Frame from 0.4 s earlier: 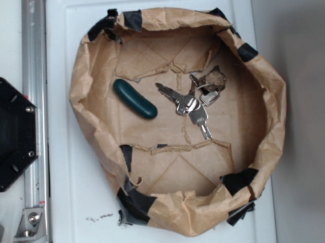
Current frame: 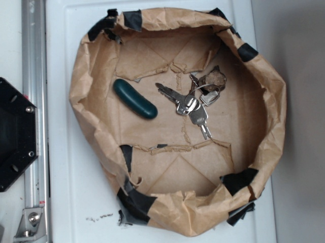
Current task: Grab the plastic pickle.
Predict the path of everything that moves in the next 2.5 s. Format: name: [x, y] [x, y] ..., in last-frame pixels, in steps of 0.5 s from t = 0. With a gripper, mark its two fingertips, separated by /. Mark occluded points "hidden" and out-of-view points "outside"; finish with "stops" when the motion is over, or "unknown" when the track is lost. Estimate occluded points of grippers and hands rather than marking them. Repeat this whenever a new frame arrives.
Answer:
black robot gripper: outside [124, 159]/[132, 56] [150, 119]/[175, 53] [137, 111]/[156, 62] [131, 115]/[148, 68] [124, 123]/[141, 78]

